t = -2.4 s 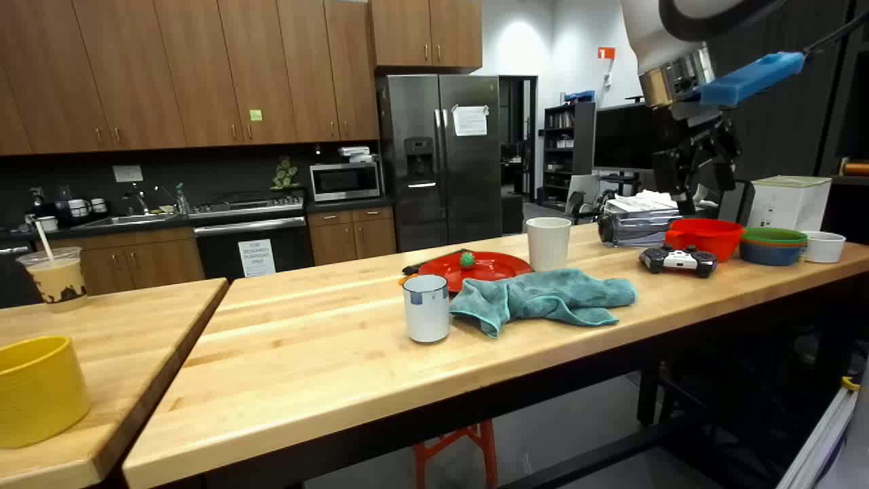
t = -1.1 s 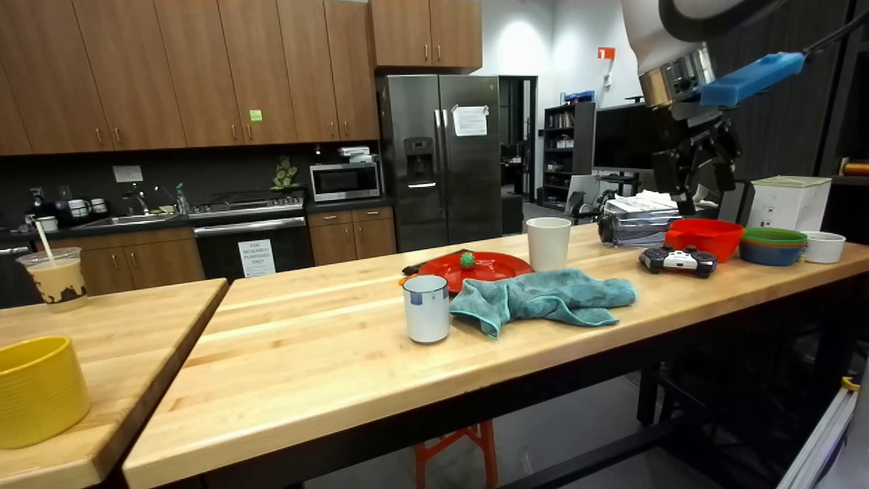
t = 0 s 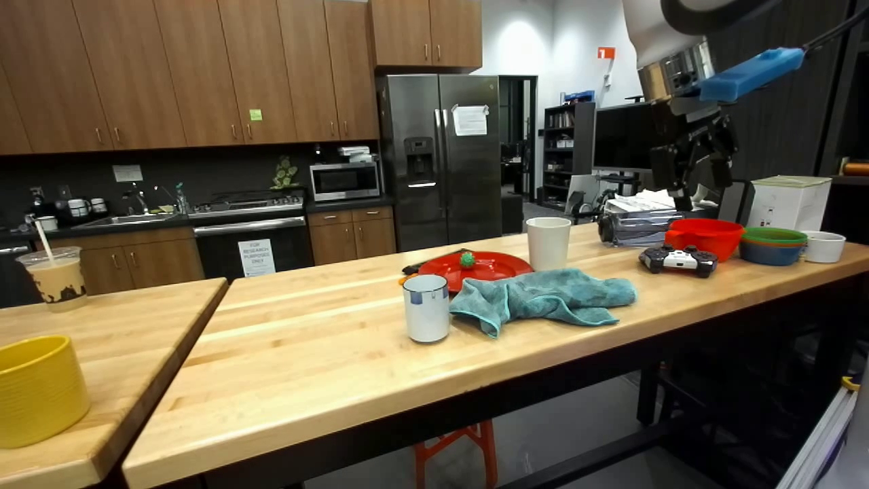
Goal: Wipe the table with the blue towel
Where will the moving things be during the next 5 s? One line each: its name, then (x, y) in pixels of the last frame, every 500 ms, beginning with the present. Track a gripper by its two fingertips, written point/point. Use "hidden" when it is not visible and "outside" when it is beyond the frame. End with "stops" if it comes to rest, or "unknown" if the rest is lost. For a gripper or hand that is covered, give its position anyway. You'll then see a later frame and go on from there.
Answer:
gripper: (721, 188)/(685, 211) (698, 167)/(662, 187) (651, 180)/(618, 200) (620, 217)/(591, 241) (602, 275)/(584, 310) (594, 308)/(586, 354) (597, 311)/(591, 355) (587, 307)/(577, 349) (558, 289)/(542, 324) (551, 277)/(533, 311) (576, 270)/(555, 302)

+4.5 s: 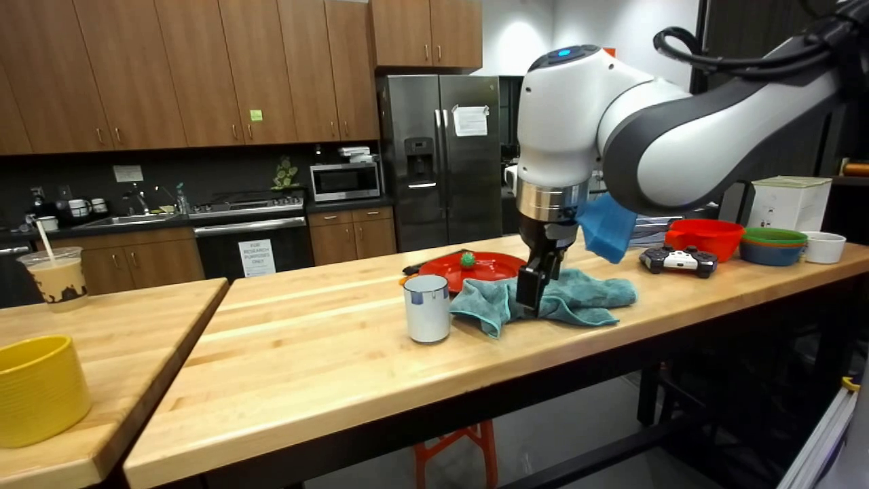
gripper: (550, 279)/(532, 313) (573, 269)/(552, 301) (612, 286)/(591, 320) (616, 288)/(594, 323) (607, 299)/(589, 330) (601, 309)/(588, 330) (606, 305)/(587, 337) (606, 301)/(585, 339) (609, 306)/(590, 345) (609, 307)/(589, 345) (597, 285)/(574, 320)

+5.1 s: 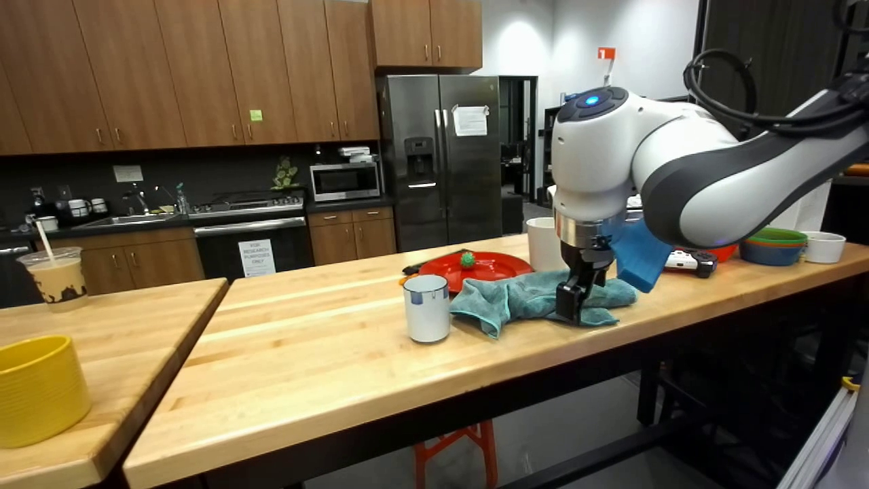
blue towel: (539, 297) (539, 297) (539, 297) (539, 297) (538, 297) (536, 297) (534, 296) (530, 294) (521, 288) (520, 275) (542, 281)
gripper: (596, 285)/(574, 320) (597, 291)/(578, 330) (588, 286)/(569, 327) (585, 283)/(565, 324) (582, 288)/(565, 320) (578, 303)/(574, 311) (577, 299)/(577, 300) (565, 286)/(565, 287) (553, 260)/(553, 260) (544, 232)/(543, 233) (541, 204)/(540, 205)

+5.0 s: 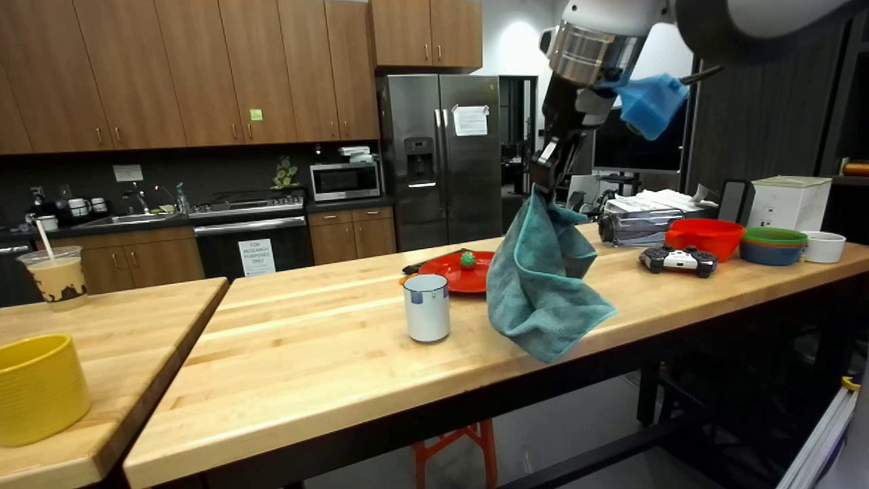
blue towel: (542, 281) (560, 274) (578, 267) (596, 264) (616, 280) (620, 290) (618, 294) (594, 297) (558, 301) (546, 304) (557, 306)
gripper: (541, 204)/(540, 205) (555, 197)/(554, 197) (582, 205)/(581, 205) (616, 207)/(614, 208) (641, 228)/(640, 229) (645, 245)/(644, 246) (622, 264)/(621, 265) (586, 268)/(585, 269) (554, 258)/(553, 259) (545, 261)/(544, 261) (583, 269)/(582, 270)

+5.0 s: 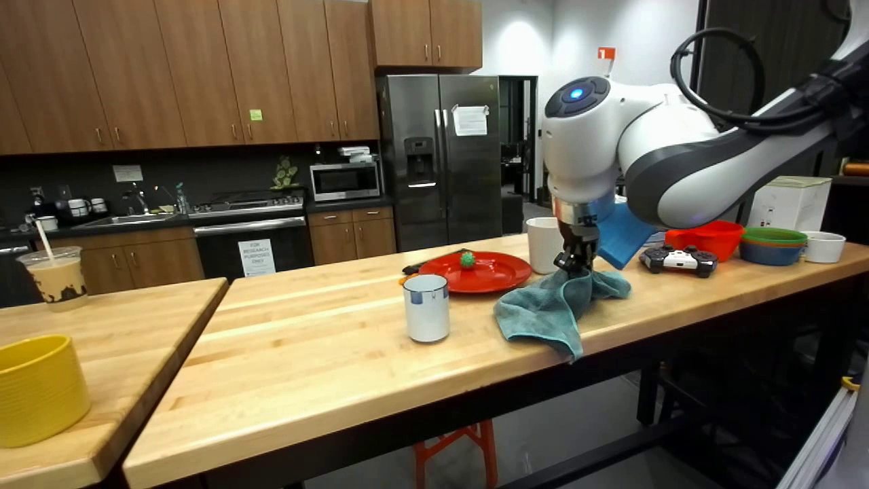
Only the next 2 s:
blue towel: (557, 306) (564, 303) (572, 303) stops
gripper: (583, 269)/(582, 270) (605, 267)/(604, 268) (616, 266)/(615, 267) (626, 264)/(613, 277) (633, 234)/(603, 260)

